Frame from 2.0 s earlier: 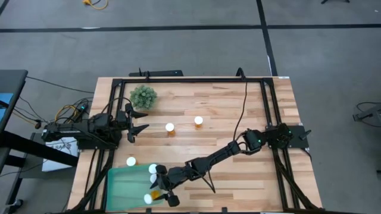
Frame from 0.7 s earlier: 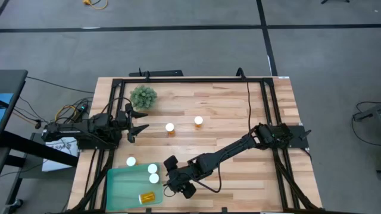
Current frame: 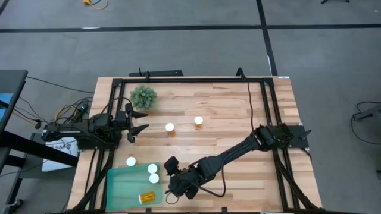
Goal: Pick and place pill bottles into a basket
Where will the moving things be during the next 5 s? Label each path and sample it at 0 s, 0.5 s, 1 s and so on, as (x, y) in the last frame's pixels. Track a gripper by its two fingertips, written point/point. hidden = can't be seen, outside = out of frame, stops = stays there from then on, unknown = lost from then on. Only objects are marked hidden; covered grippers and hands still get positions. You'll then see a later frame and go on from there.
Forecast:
robot's right gripper: (174, 184)/(167, 175) (179, 193)/(173, 183) (178, 205)/(169, 192) (204, 183)/(194, 167) (222, 161)/(215, 147) (233, 149)/(227, 136) (240, 141)/(235, 128) (247, 137)/(242, 124) (251, 134)/(246, 121) (254, 132)/(250, 120) (250, 132)/(247, 120)

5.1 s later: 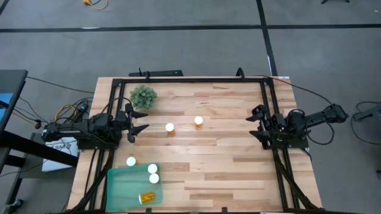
robot's right gripper: (250, 132)/(246, 120) (241, 126)/(241, 115) (237, 127)/(238, 117) (238, 131)/(238, 120) (237, 131)/(237, 121) (235, 134)/(235, 124) (235, 136)/(235, 126) (239, 148)/(236, 138) (238, 145)/(235, 134) (239, 142)/(236, 131) (242, 138)/(240, 126)

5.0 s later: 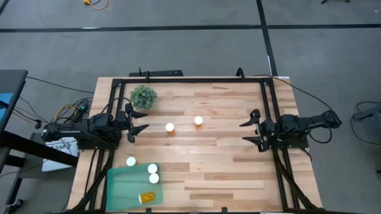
amber pill bottle with white cap: (170, 130) (170, 130) (170, 130) (170, 130) (170, 130) (170, 130) (170, 130) (170, 130) (166, 130) (160, 131) (151, 144)
robot's left gripper: (148, 115)/(149, 125) (148, 115)/(149, 125) (148, 115)/(149, 125) (148, 115)/(149, 124) (157, 120)/(158, 127) (162, 124)/(164, 134) (167, 123)/(170, 134) (170, 123)/(172, 133) (171, 124)/(172, 131) (164, 120)/(165, 127) (152, 141)/(152, 148)

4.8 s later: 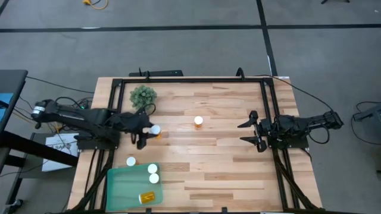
amber pill bottle with white cap: (156, 132) (146, 155) (146, 164) (146, 172) (142, 176) (139, 174) stops
robot's left gripper: (157, 128)/(158, 135) (146, 152)/(146, 159) (139, 171)/(138, 179) (147, 171)/(146, 179) (142, 172)/(143, 180) (140, 170)/(141, 178) (140, 169)/(141, 179) (137, 164)/(139, 176) (138, 175)/(138, 187) (135, 194)/(134, 205) (137, 205)/outside

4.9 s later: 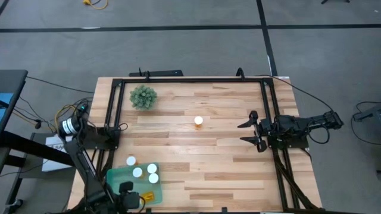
amber pill bottle with white cap: (146, 197) (148, 195) (151, 192) (166, 181) (185, 164) (192, 152) stops
amber pill bottle with white cap: (139, 172) (142, 170) (145, 168) (164, 157) (183, 148) (190, 143) stops
amber pill bottle with white cap: (132, 162) (133, 160) (133, 158) (142, 144) (144, 140) stops
amber pill bottle with white cap: (153, 169) (156, 167) (158, 165) (178, 156) (197, 149) (203, 145) stops
amber pill bottle with white cap: (154, 178) (157, 176) (160, 174) (178, 165) (196, 157) (203, 153) stops
green plastic basket: (134, 187) (136, 185) (139, 182) (157, 168) (177, 158) (183, 154) stops
robot's left gripper: (137, 204)/(136, 213) (138, 201)/(138, 207) (142, 200)/(142, 200) (158, 186)/(158, 186) (179, 173)/(179, 173) (182, 171)/(182, 171) (183, 166)/(183, 170) (180, 159)/(179, 169) (146, 135)/(149, 145) (132, 128)/(136, 136) (135, 141)/(135, 150)

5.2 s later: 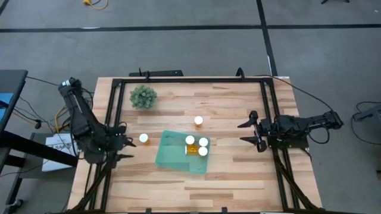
robot's left gripper: (136, 146)/(135, 155) (136, 141)/(132, 150) (139, 134)/(136, 143) (143, 131)/(141, 140) (146, 125)/(145, 134) (146, 126)/(146, 134) (145, 132)/(145, 139) (145, 132)/(146, 139) (145, 135)/(145, 143) (146, 134)/(147, 144) (146, 131)/(148, 140)

